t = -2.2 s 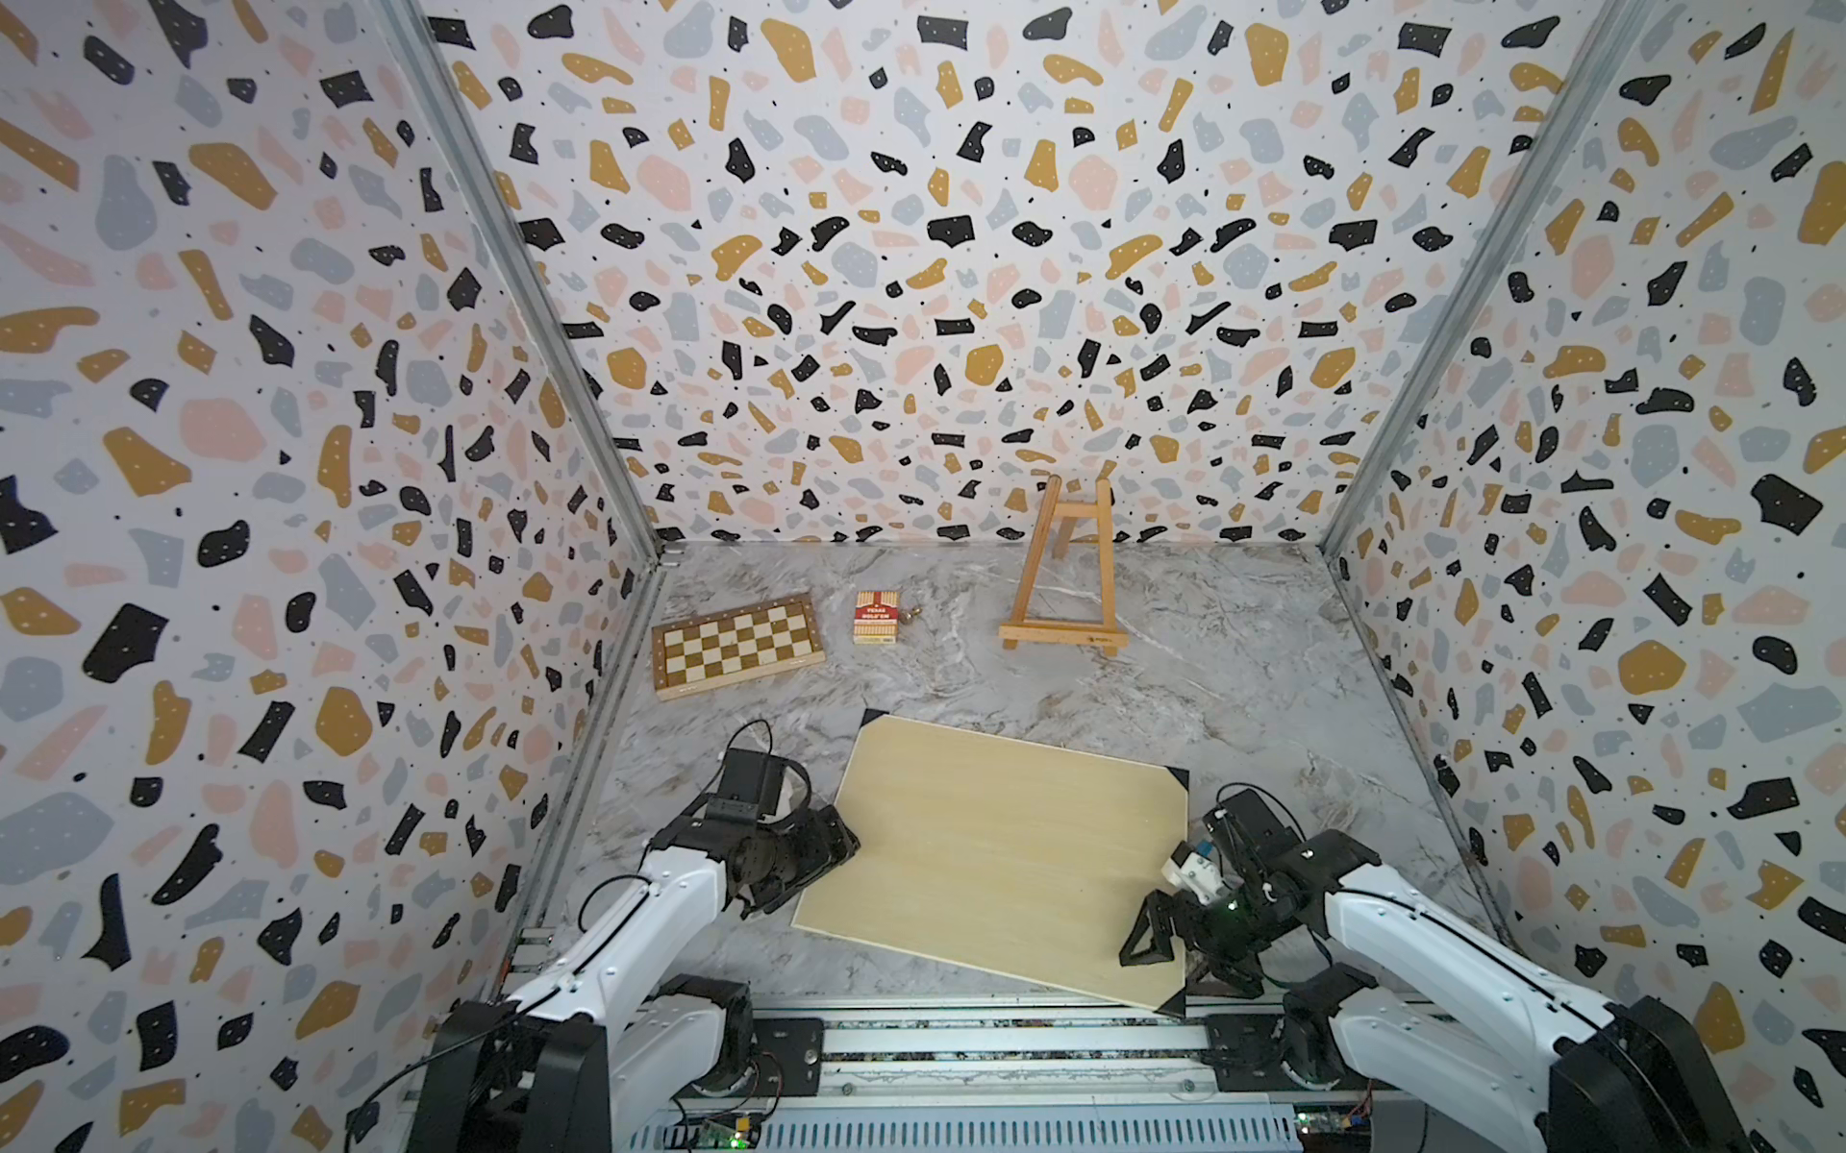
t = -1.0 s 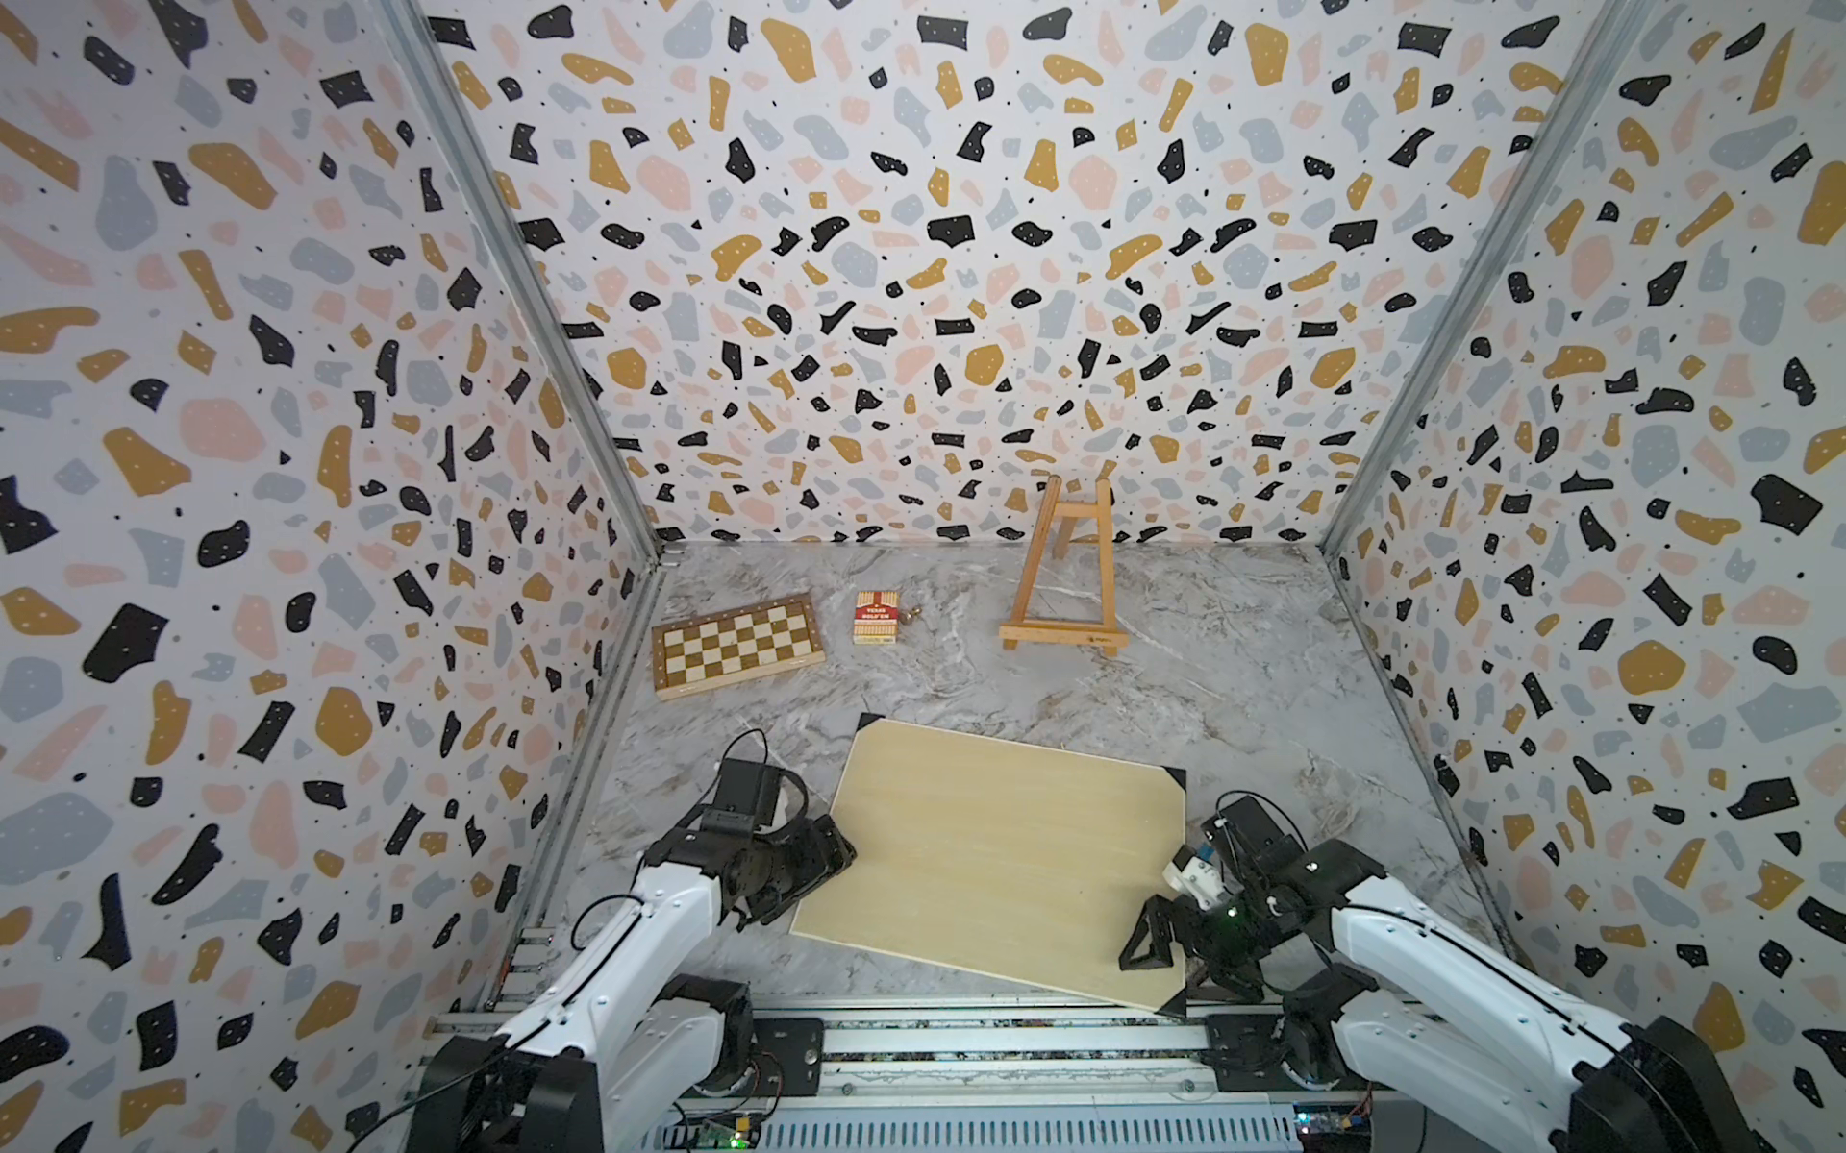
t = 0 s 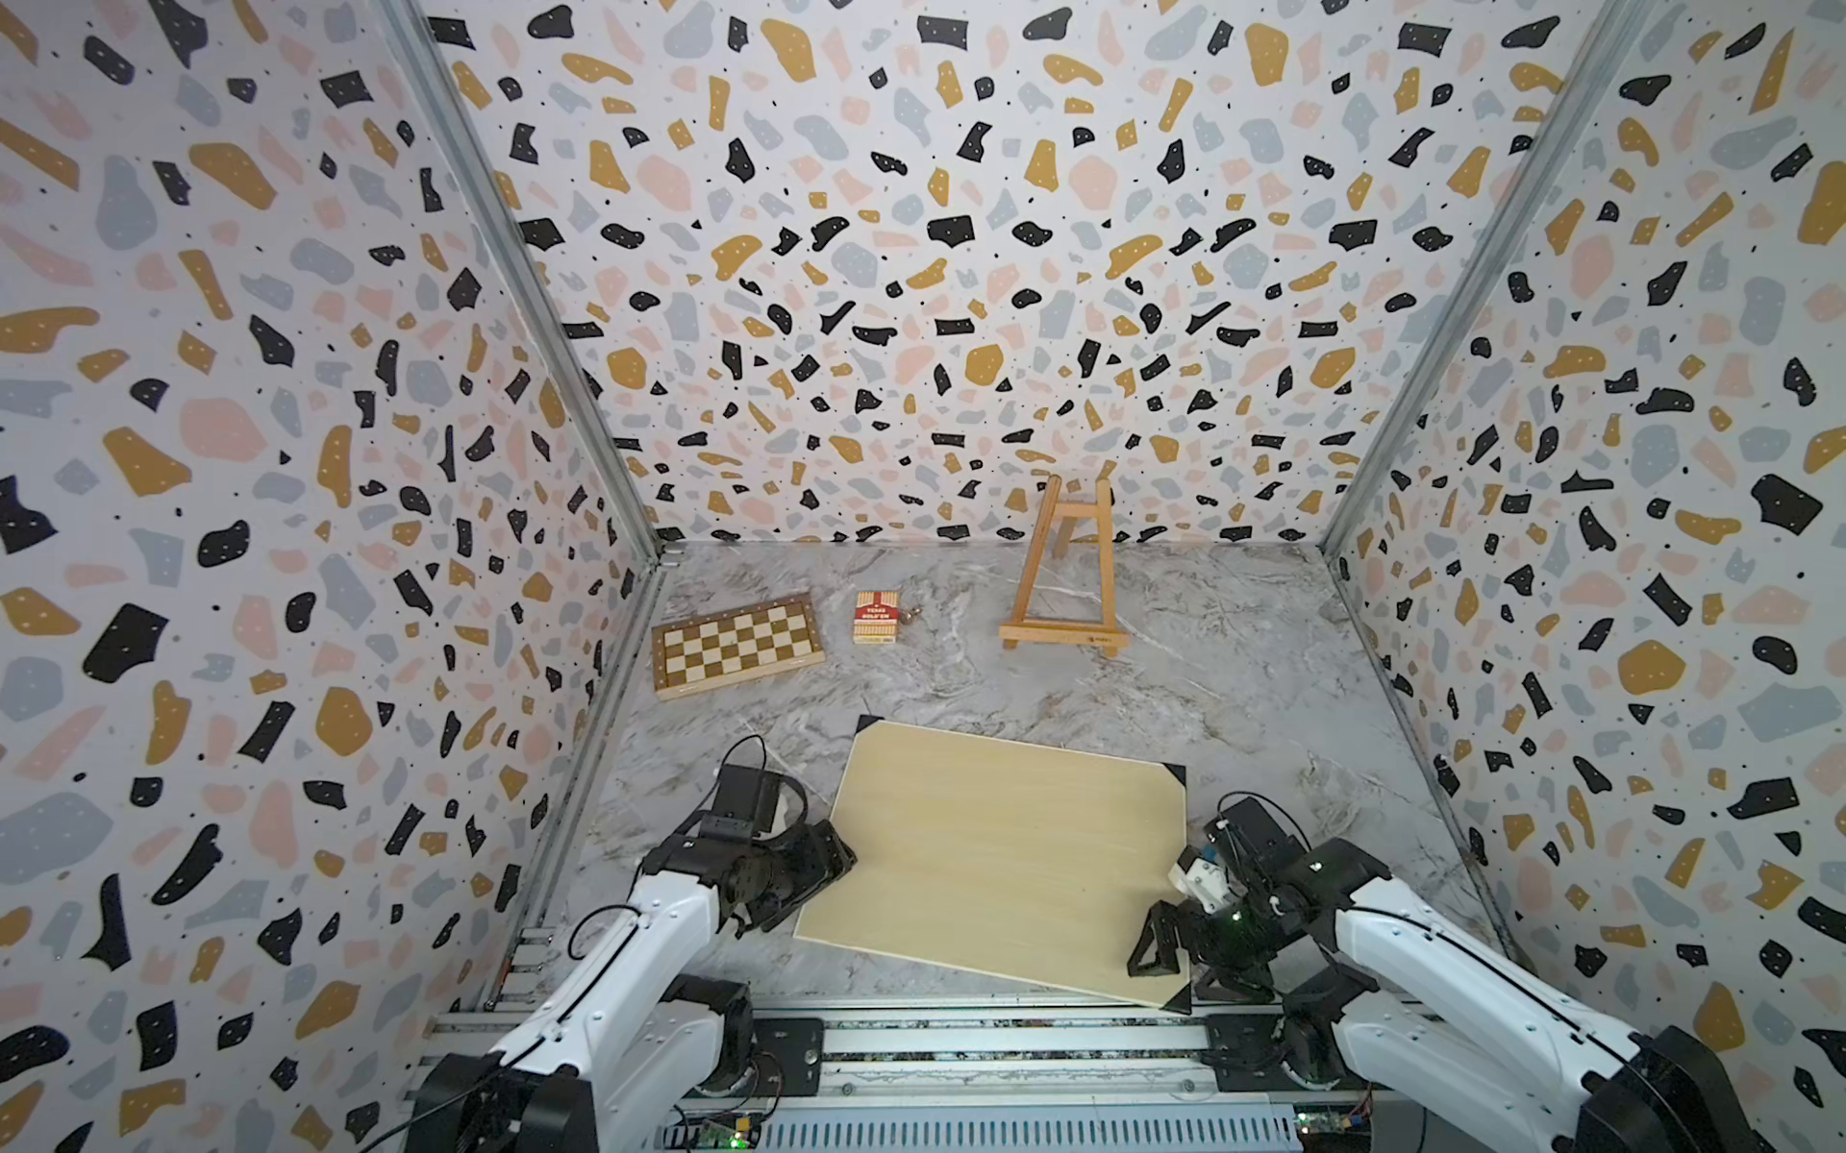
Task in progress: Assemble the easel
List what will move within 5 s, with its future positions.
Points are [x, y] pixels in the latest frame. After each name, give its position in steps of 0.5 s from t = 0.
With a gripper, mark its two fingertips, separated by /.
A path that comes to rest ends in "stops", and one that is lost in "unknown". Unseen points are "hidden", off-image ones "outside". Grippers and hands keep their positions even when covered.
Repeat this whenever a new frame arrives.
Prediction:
light plywood board with black corners: [1004, 859] [1003, 857] [992, 827] [989, 805] [987, 792] [984, 785] [994, 748] [995, 689] [986, 614] [982, 564] [986, 546]
left gripper: [857, 856]/[842, 868] [856, 856]/[842, 868] [847, 856]/[833, 868] [847, 856]/[833, 868] [848, 856]/[834, 868] [853, 849]/[839, 863] [840, 783]/[829, 801] [823, 709]/[814, 729] [816, 634]/[806, 651] [818, 574]/[806, 588] [829, 540]/[817, 552]
right gripper: [1128, 971]/[1148, 974] [1125, 970]/[1146, 976] [1120, 909]/[1152, 953] [1114, 871]/[1158, 916] [1123, 851]/[1157, 887] [1125, 835]/[1154, 870] [1137, 797]/[1166, 832] [1147, 740]/[1176, 776] [1151, 672]/[1179, 708] [1159, 626]/[1184, 659] [1171, 606]/[1195, 636]

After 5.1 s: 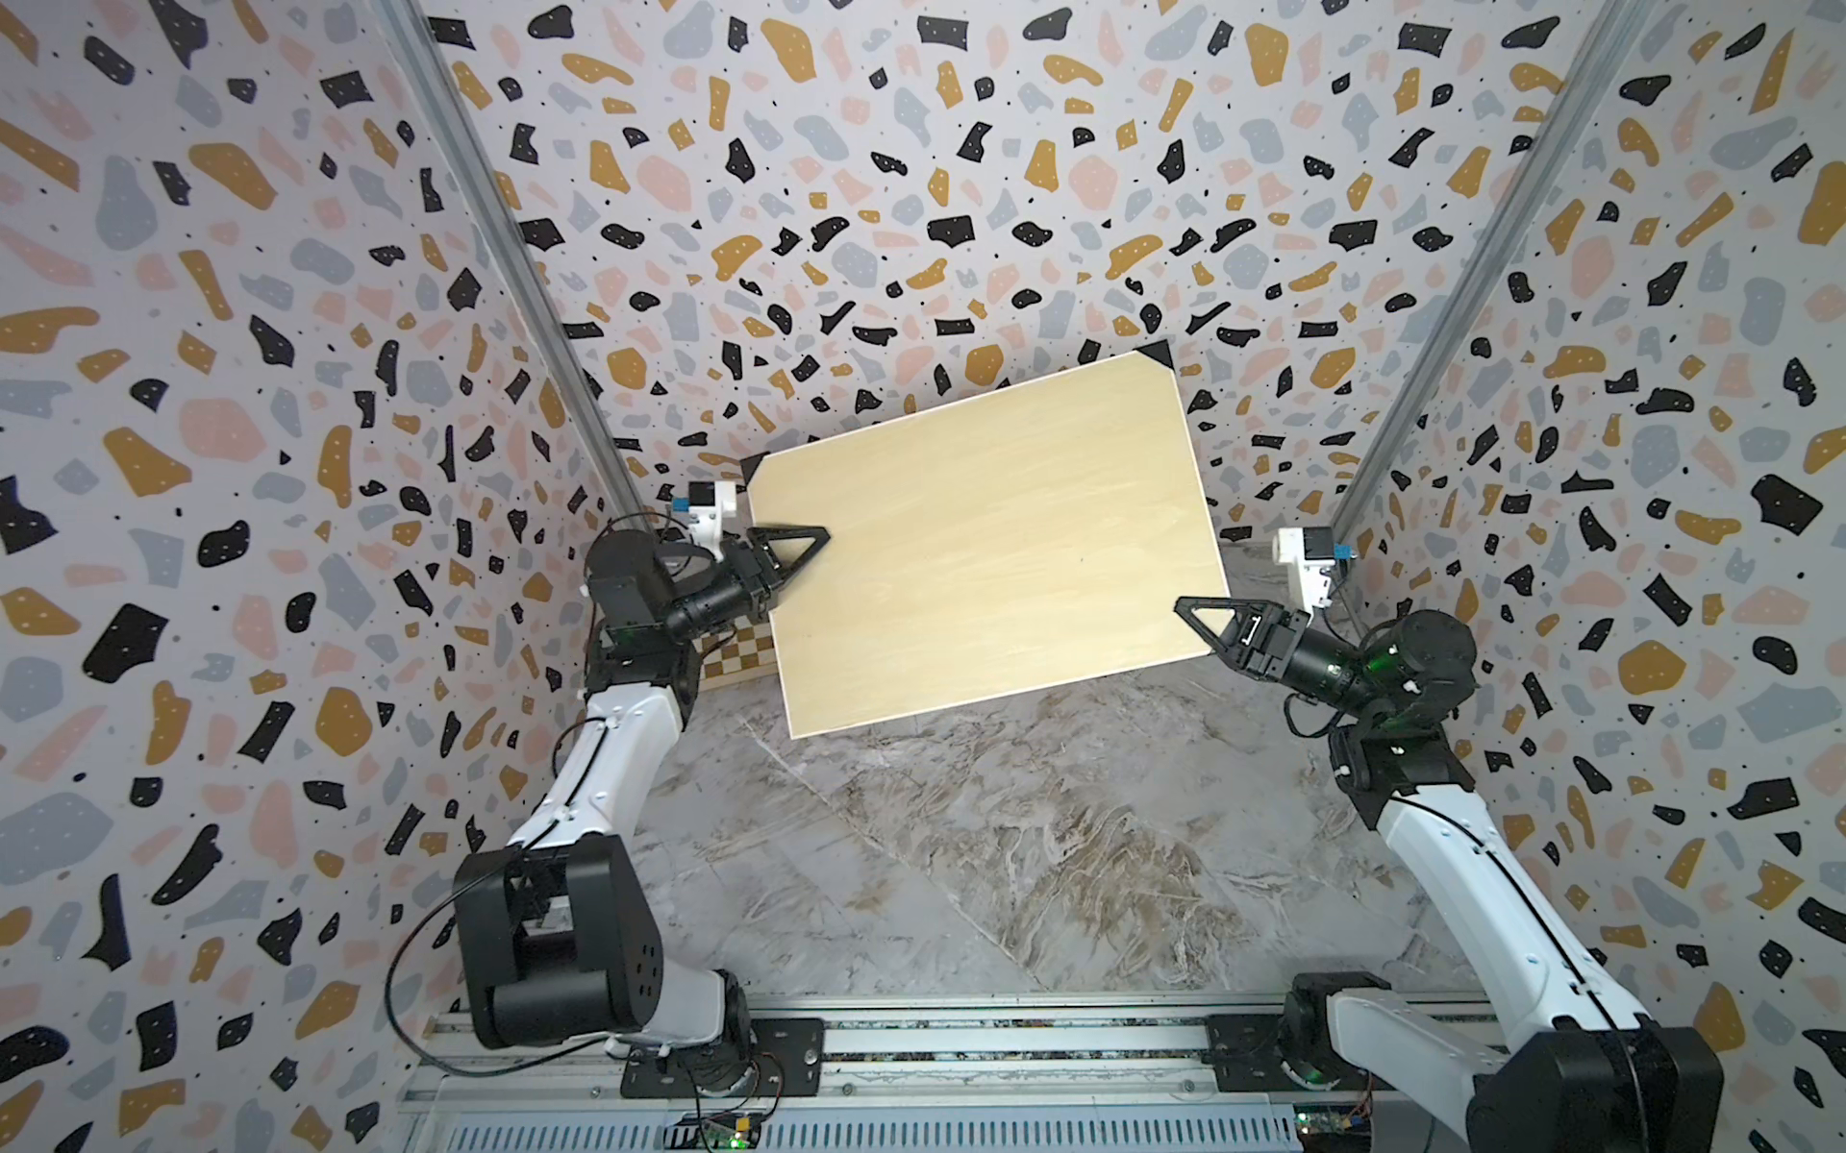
light plywood board with black corners: [987, 542] [1007, 539] [1018, 539] [1024, 537] [1023, 525] [1019, 513] [1006, 518] [1001, 557] [1020, 562] [1043, 551] [1058, 542]
left gripper: [831, 533]/[819, 545] [845, 516]/[834, 527] [845, 525]/[834, 536] [846, 521]/[835, 533] [849, 502]/[838, 517] [839, 481]/[828, 495] [822, 484]/[810, 495] [819, 503]/[808, 515] [849, 504]/[837, 516] [891, 499]/[880, 511] [924, 495]/[913, 506]
right gripper: [1174, 602]/[1197, 631] [1197, 597]/[1217, 623] [1220, 585]/[1240, 614] [1225, 580]/[1245, 609] [1220, 573]/[1242, 604] [1216, 582]/[1237, 608] [1209, 577]/[1229, 603] [1190, 563]/[1207, 584] stops

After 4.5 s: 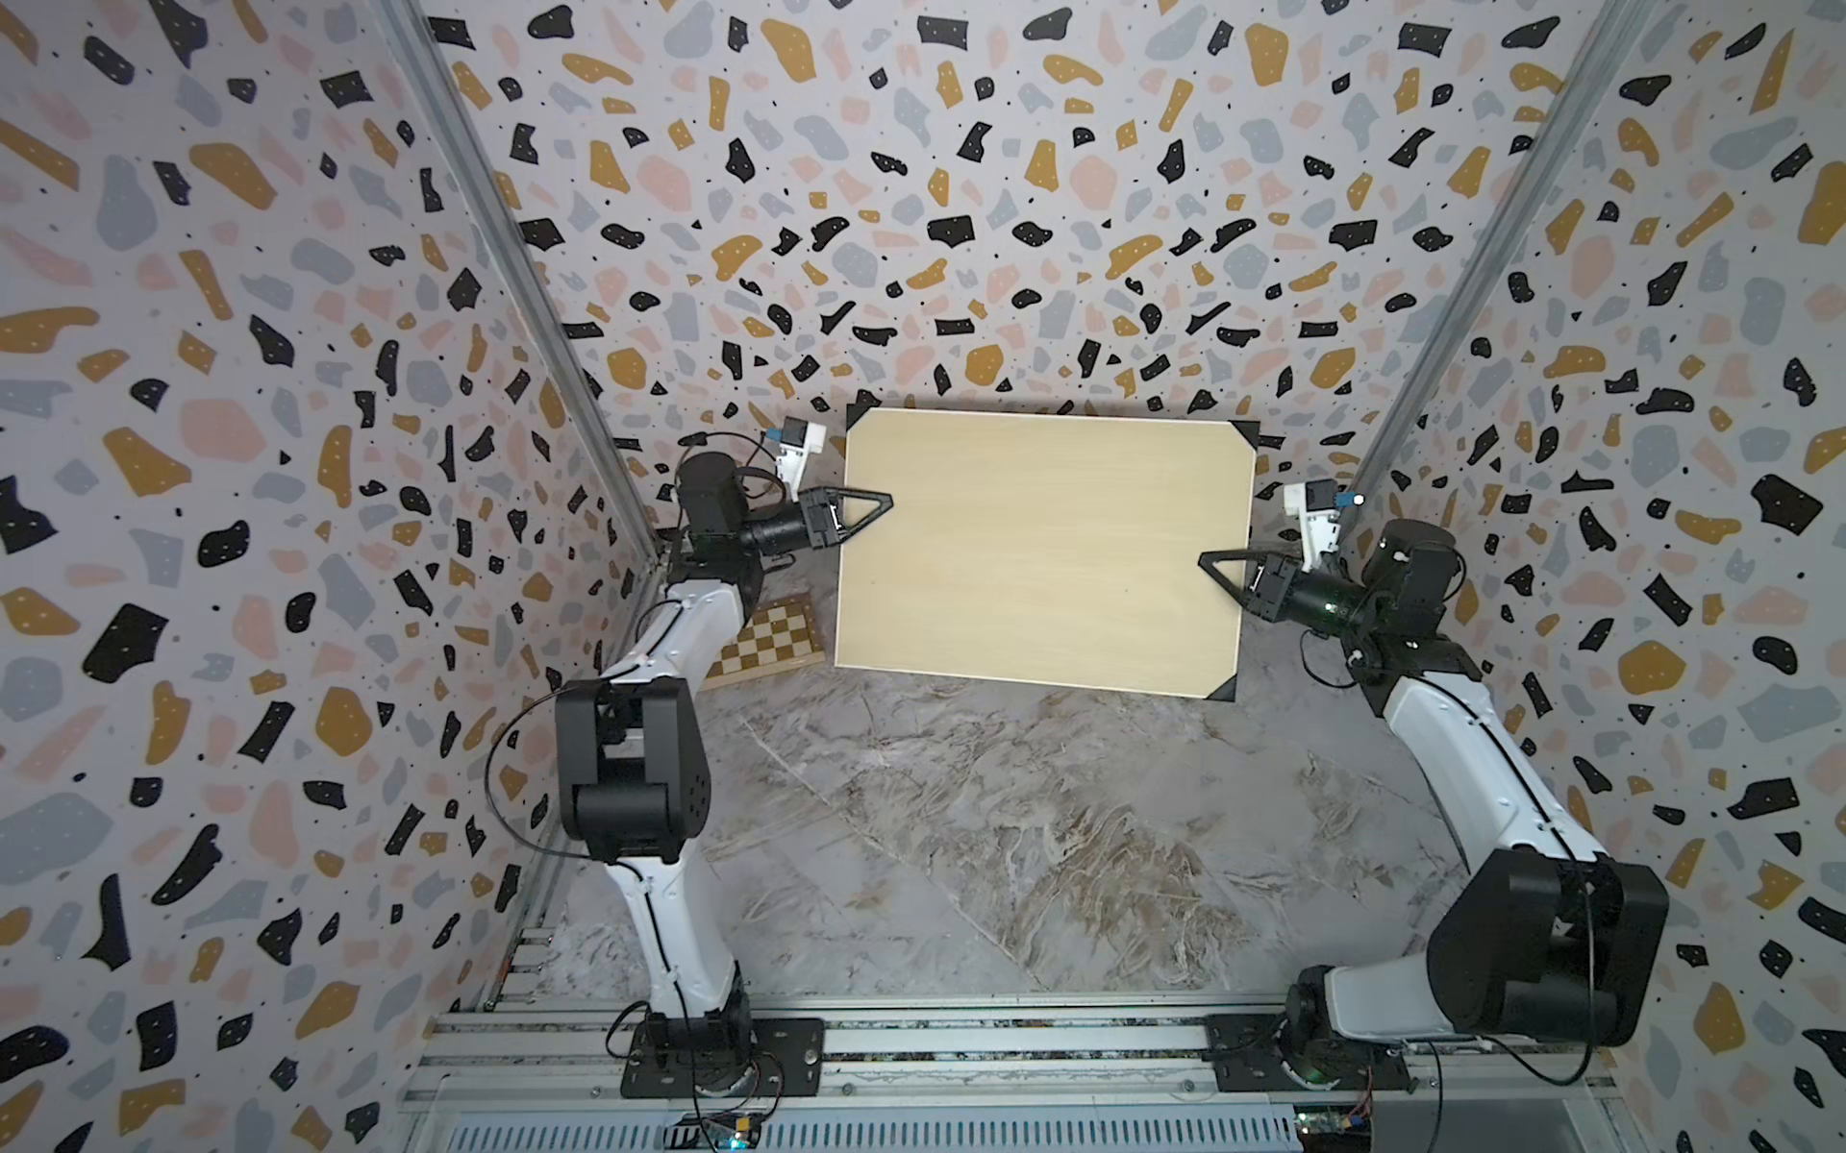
light plywood board with black corners: [1044, 551] [1059, 542] [1076, 530] [1108, 509] [1100, 502] [1074, 502] [1073, 502] [1070, 502] [1070, 502] [1064, 502] [1044, 504]
small wooden easel: hidden hidden [1067, 568] [1074, 548] [1064, 543] [1044, 545] [1041, 545] [1041, 545] [1041, 545] [1035, 545] [1006, 548]
left gripper: [894, 499]/[883, 510] [927, 494]/[915, 506] [952, 487]/[940, 499] [1004, 481]/[992, 497] [993, 483]/[983, 501] [952, 492]/[943, 509] [923, 503]/[917, 523] [926, 512]/[917, 532] [929, 504]/[920, 525] [940, 513]/[932, 533] [927, 522]/[915, 545]
right gripper: [1200, 556]/[1214, 576] [1196, 556]/[1210, 579] [1200, 551]/[1214, 576] [1191, 507]/[1203, 564] [1200, 492]/[1206, 563] [1210, 495]/[1211, 570] [1217, 492]/[1217, 564] [1245, 475]/[1245, 532] [1226, 522]/[1229, 542] [1211, 525]/[1217, 548] [1194, 545]/[1200, 565]

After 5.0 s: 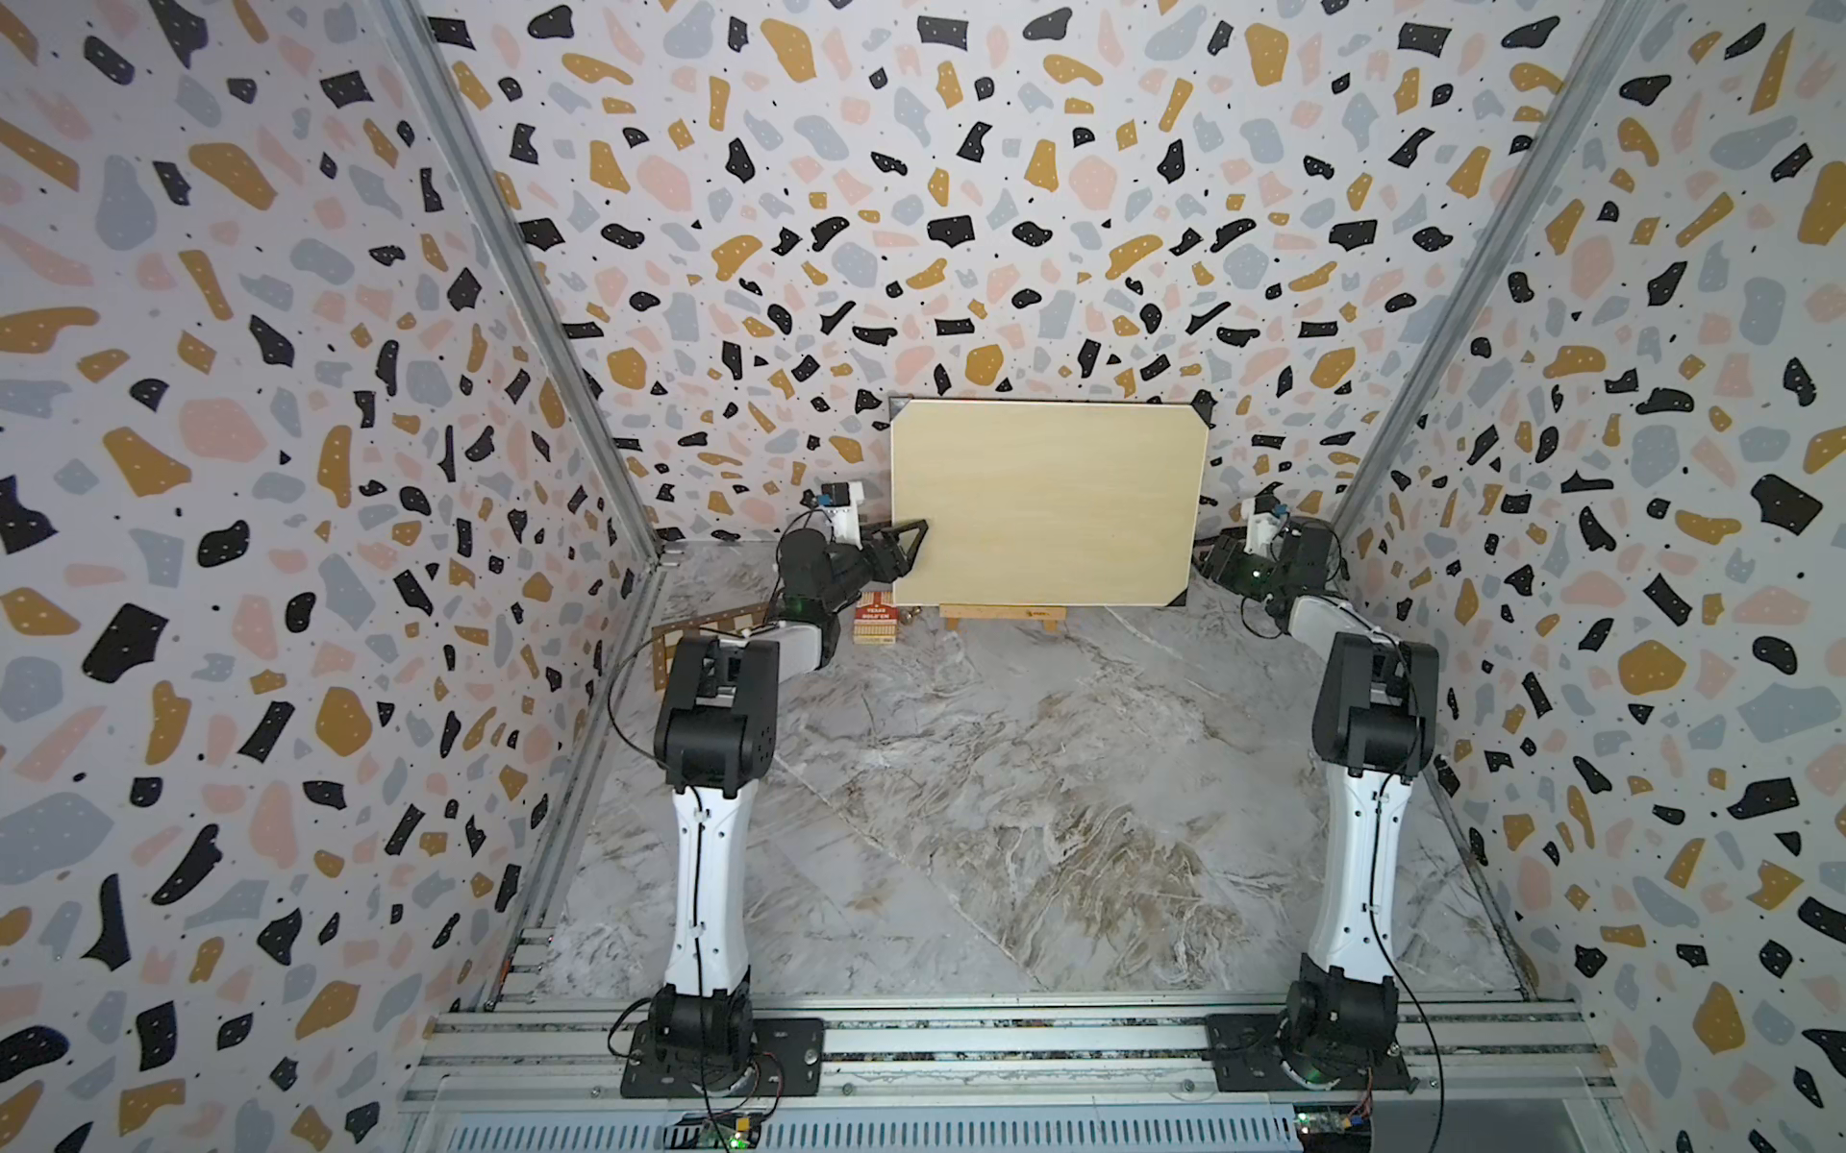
left gripper: [929, 522]/[917, 545] [897, 530]/[888, 553] [960, 576]/[949, 600] [958, 585]/[946, 608] [965, 590]/[951, 613] [971, 594]/[957, 615] [976, 596]/[962, 616] [978, 597]/[964, 617] [972, 601]/[960, 622] [852, 620]/[863, 666] [785, 703]/[793, 747]
right gripper: [1194, 545]/[1200, 565] [1194, 542]/[1200, 565] [1194, 542]/[1200, 565] [1194, 542]/[1200, 565] [1194, 542]/[1200, 565] [1189, 545]/[1194, 569] [1182, 547]/[1186, 572] [1184, 548]/[1187, 574] [1242, 553]/[1249, 580] [1260, 634]/[1249, 675] [1214, 712]/[1209, 758]

